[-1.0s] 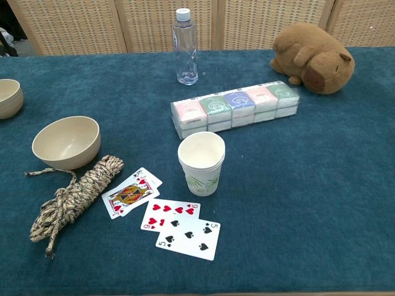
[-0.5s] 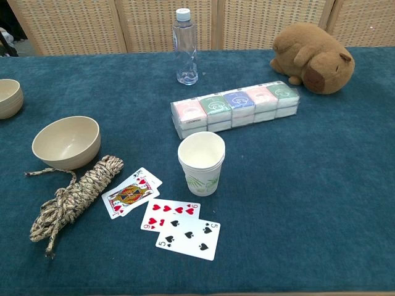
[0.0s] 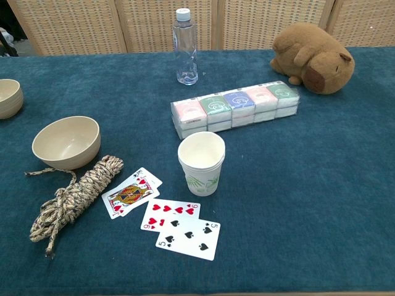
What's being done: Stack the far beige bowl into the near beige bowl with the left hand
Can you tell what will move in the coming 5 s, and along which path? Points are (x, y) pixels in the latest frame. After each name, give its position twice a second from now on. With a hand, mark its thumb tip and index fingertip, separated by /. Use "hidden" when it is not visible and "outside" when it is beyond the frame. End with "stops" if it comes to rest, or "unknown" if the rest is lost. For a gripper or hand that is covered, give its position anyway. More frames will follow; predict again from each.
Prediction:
beige bowl: (1, 99) (1, 99) (2, 99) (8, 95) (27, 80) (48, 91) (46, 117) (57, 126) (61, 132) (63, 136) (62, 136)
black five-fingered robot hand: outside outside outside outside (14, 87)/(14, 80) (21, 104)/(22, 98) (15, 133)/(17, 128) (30, 142)/(32, 137) (32, 146)/(39, 134) (23, 144)/(52, 93) (33, 154)/(72, 102)

